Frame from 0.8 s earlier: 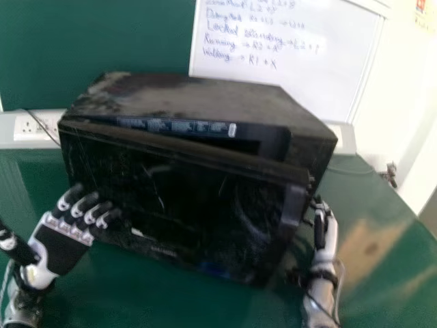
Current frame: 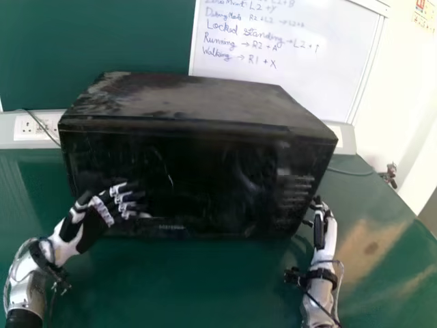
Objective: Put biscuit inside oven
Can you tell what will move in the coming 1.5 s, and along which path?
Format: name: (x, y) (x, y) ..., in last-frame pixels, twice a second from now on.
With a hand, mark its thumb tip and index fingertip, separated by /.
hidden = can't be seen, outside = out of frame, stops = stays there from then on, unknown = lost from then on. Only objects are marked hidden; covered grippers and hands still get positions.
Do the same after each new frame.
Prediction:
left robot hand: (89, 192)/(136, 184) (97, 182)/(140, 184) (94, 184)/(139, 188) (16, 190)/(75, 167)

